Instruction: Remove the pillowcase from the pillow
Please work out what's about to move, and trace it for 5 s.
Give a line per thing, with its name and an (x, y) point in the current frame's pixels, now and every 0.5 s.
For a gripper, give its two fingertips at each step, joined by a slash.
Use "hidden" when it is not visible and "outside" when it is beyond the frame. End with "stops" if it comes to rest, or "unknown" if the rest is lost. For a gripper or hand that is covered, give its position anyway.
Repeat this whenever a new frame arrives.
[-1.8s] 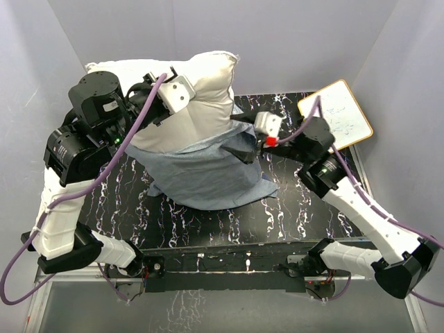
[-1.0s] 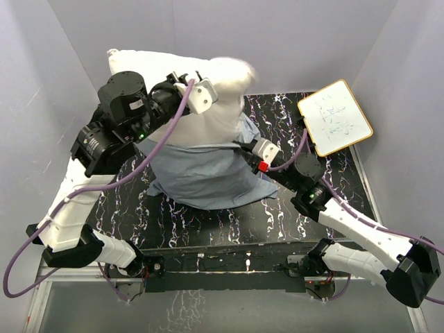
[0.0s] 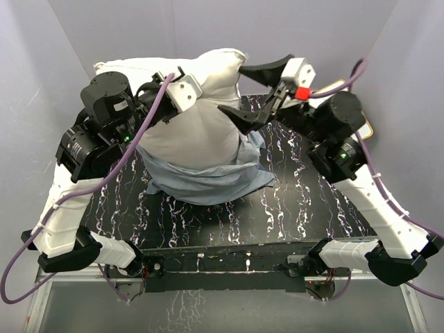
white pillow: (185, 122) (184, 124) (185, 123) (212, 114) (234, 111) (230, 116) (228, 117) (226, 120) (225, 122) (232, 117) (238, 115)
blue pillowcase: (204, 172) (203, 172) (203, 170) (206, 165) (206, 162) (204, 164) (201, 167) (201, 170) (201, 171) (207, 175) (213, 173)
robot's left gripper: (189, 82)/(191, 85) (191, 91)/(193, 94) (192, 93)/(194, 96) (187, 84)/(207, 113) (146, 104)/(166, 118) (168, 127)/(174, 132) (154, 144)/(158, 146) (158, 142)/(166, 152) (164, 137)/(165, 137) (162, 157)/(162, 157) (149, 158)/(163, 173)
robot's right gripper: (217, 105)/(237, 70) (193, 95)/(208, 61) (188, 106)/(190, 96) (254, 99)/(256, 97) (265, 119)/(266, 116) (262, 125)/(263, 122) (264, 120)/(265, 117) (263, 124)/(264, 121) (264, 125)/(264, 122) (269, 116)/(270, 113) (285, 103)/(287, 101)

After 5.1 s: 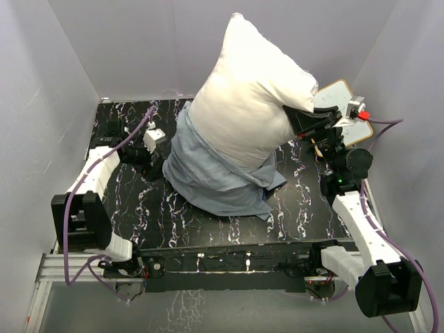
white pillow: (240, 115) (248, 121) (244, 127) (246, 128) (250, 132) (252, 136) (230, 141) (230, 142) (234, 139) (247, 136) (262, 143)
blue pillowcase: (215, 172) (205, 169) (196, 168) (191, 166) (178, 161) (182, 168) (167, 173) (163, 169) (164, 158) (165, 154) (154, 168)
robot's left gripper: (151, 162)/(164, 177) (155, 158)/(167, 172) (157, 151)/(163, 160) (148, 154)/(148, 154) (106, 144)/(107, 144) (90, 135)/(109, 144) (150, 181)/(159, 200) (141, 192)/(151, 206) (125, 177)/(126, 177) (107, 178)/(108, 178) (88, 184)/(89, 184)
robot's right gripper: (285, 104)/(287, 102) (284, 111)/(286, 110) (278, 116)/(280, 115) (287, 112)/(289, 112) (300, 112)/(302, 113) (312, 115)/(314, 117) (283, 128)/(286, 129) (283, 130)/(286, 131) (292, 122)/(295, 123) (316, 109)/(319, 111) (340, 96)/(343, 98)

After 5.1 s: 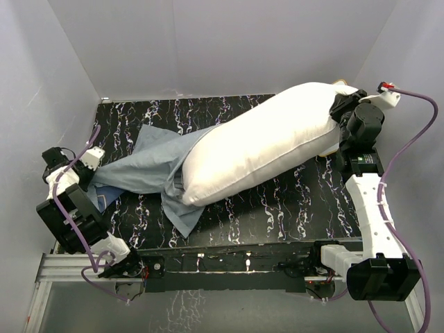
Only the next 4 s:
white pillow: (264, 144) (283, 120) (299, 106) (262, 102) (242, 114) (231, 135) (222, 152) stops
blue pillowcase: (153, 171) (154, 165) (120, 150) (135, 159) (131, 164) (114, 165) (97, 166) (100, 162) (103, 158)
robot's left gripper: (86, 184)/(86, 184) (65, 164)/(66, 164) (65, 74)/(66, 75) (144, 120)/(155, 126) (126, 119)/(149, 130) (126, 127)/(149, 135) (132, 150)/(155, 153) (140, 157)/(160, 159) (137, 155)/(158, 158)
robot's right gripper: (341, 95)/(344, 96) (339, 61)/(341, 62) (343, 50)/(346, 51) (277, 57)/(280, 57) (289, 118)/(291, 119) (286, 152)/(310, 159) (314, 155)/(339, 169) (316, 166)/(340, 178) (297, 167)/(320, 171)

